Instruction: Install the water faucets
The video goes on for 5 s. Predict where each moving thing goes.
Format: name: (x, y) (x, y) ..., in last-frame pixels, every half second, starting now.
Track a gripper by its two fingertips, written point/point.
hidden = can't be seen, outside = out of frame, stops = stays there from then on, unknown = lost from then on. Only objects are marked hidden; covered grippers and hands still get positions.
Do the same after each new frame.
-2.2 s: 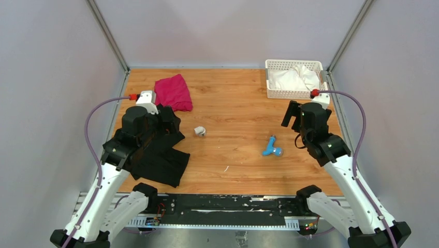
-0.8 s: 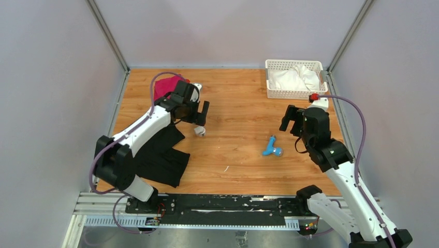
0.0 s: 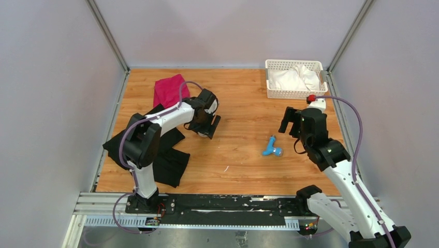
blue plastic faucet: (272, 147) (272, 147) (272, 147) (272, 147) (272, 147) (266, 141) (253, 137) (241, 139) (237, 140) (236, 140) (237, 134)
robot's left gripper: (199, 133)/(212, 137) (203, 132)/(212, 135) (209, 132)/(216, 133) (197, 132)/(204, 133) (200, 133)/(207, 133) (197, 131)/(215, 132) (203, 111)/(222, 113) (223, 129)/(233, 133) (229, 137)/(233, 138) (229, 139)/(230, 139) (229, 132)/(230, 132)
robot's right gripper: (283, 121)/(305, 125) (282, 122)/(304, 126) (270, 136)/(289, 140) (266, 151)/(281, 160) (265, 149)/(273, 157) (266, 145)/(267, 145) (257, 145)/(257, 145) (245, 146)/(245, 145) (241, 147)/(241, 147) (240, 147)/(240, 147) (235, 147)/(243, 138)

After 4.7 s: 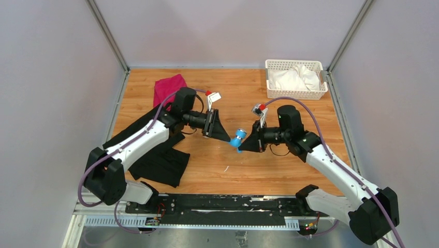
blue plastic faucet: (236, 140) (237, 130) (240, 123) (240, 120) stops
robot's left gripper: (229, 139)/(230, 139) (230, 130)/(231, 129) (232, 124)/(233, 123) (232, 121)/(233, 120) (232, 119)/(233, 118) (232, 119)/(233, 118) (232, 120)/(233, 119) (232, 120)/(233, 119) stops
robot's right gripper: (239, 147)/(240, 146) (236, 144)/(241, 137) (236, 125)/(235, 123) stops

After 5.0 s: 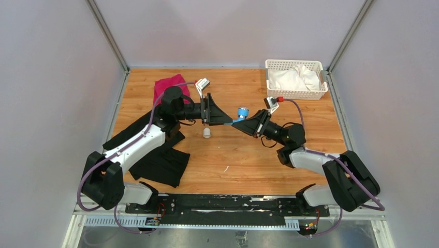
blue plastic faucet: (240, 119) (259, 121) (267, 128) (267, 129) (267, 130) (256, 135) (256, 133) (255, 136) (252, 141) (242, 146) (236, 143)
white pipe elbow fitting: (206, 133) (206, 133) hidden (206, 133) (206, 133) (215, 121) (208, 127) (204, 134) (200, 141) (196, 147) (196, 147)
robot's left gripper: (230, 122)/(232, 120) (208, 116)/(220, 112) (191, 133)/(210, 137) (201, 131)/(216, 133) (204, 132)/(210, 133) (210, 120)/(215, 120) (208, 126)/(209, 132) (204, 124)/(205, 135) (201, 133)/(201, 145) (199, 138)/(198, 151) (198, 138)/(197, 151)
robot's right gripper: (233, 123)/(232, 123) (249, 122)/(252, 122) (262, 135)/(267, 134) (263, 134)/(268, 134) (263, 135)/(268, 134) (251, 143)/(255, 141) (252, 136)/(253, 131) (251, 138)/(251, 131) (246, 147)/(245, 139) (238, 153)/(237, 144) (230, 148)/(229, 139)

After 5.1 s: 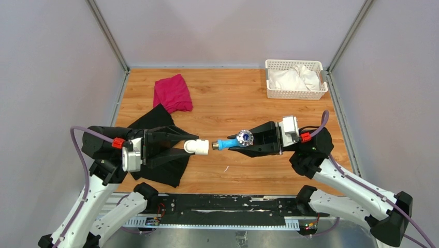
blue plastic faucet: (235, 142) (231, 144) (229, 146) (228, 145) (228, 139) (228, 136) (229, 132) (248, 122) (260, 125) (264, 127) (266, 124)
white pipe elbow fitting: (196, 147) (197, 147) (195, 147) (193, 147) (194, 141) (194, 140) (203, 138) (206, 107) (204, 128) (204, 135) (204, 133)
robot's left gripper: (198, 138)/(198, 150) (199, 138)/(198, 150) (197, 139)/(197, 152) (196, 139)/(196, 152) (196, 131)/(197, 144) (196, 131)/(197, 143) (204, 130)/(204, 142) (203, 104)/(208, 110) (201, 135)/(207, 135) (200, 133)/(207, 133) (193, 127)/(212, 128)
robot's right gripper: (229, 147)/(228, 138) (225, 150)/(224, 141) (223, 152)/(222, 142) (219, 150)/(219, 141) (219, 143)/(220, 134) (218, 143)/(219, 134) (213, 141)/(213, 133) (239, 123)/(243, 120) (260, 127)/(265, 126) stops

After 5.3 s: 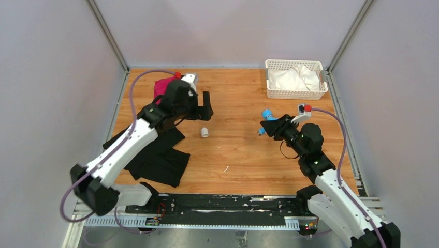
blue plastic faucet: (268, 121) (258, 111) (249, 107) (247, 107) (245, 106) (243, 106) (239, 107) (238, 116) (239, 120) stops
robot's left gripper: (192, 110)/(212, 112) (219, 118)/(229, 118) (229, 115)/(235, 114) (235, 116)/(238, 115) (237, 116)/(238, 116) (238, 116)/(239, 115) (228, 114)/(229, 114) (228, 126)/(229, 127) stops
robot's right gripper: (261, 122)/(264, 122) (251, 108)/(251, 108) (243, 106)/(242, 106) (238, 105)/(237, 106) (237, 104)/(237, 105) (238, 104)/(237, 104) (247, 118)/(246, 117) (259, 129)/(265, 117) (251, 127)/(253, 117) (236, 129)/(237, 121) (233, 126)/(232, 122)

